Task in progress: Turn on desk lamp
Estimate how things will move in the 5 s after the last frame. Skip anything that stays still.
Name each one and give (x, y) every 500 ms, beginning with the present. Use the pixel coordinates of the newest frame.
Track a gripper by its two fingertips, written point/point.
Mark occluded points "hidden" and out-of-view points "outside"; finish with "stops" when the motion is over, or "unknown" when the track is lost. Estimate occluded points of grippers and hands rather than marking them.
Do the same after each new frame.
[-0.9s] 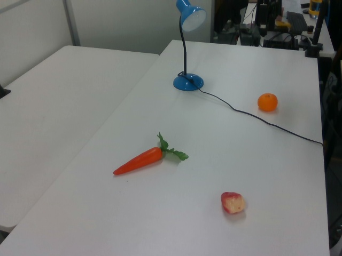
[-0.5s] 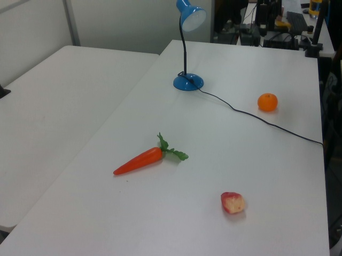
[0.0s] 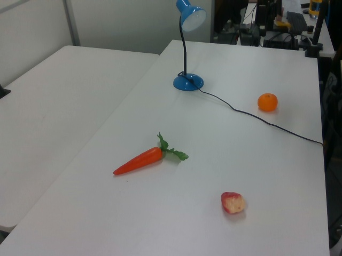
gripper: (270, 31)/(263, 36) (270, 31)/(263, 36) (268, 33)/(263, 37) (257, 35)/(256, 36) (239, 43)/(239, 43) (222, 60)/(221, 60) (205, 69)/(205, 69) (197, 75)/(197, 75) (196, 72)/(196, 72) (196, 75)/(196, 75) (194, 77)/(194, 77)

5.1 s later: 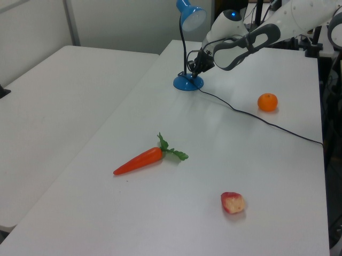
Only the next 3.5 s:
gripper: (194, 77)/(194, 77) (192, 77)/(192, 77) (191, 78)/(191, 78) (188, 72)/(188, 72) (197, 65)/(197, 65) (214, 65)/(213, 65) (240, 52)/(235, 56) (253, 43)/(247, 51)

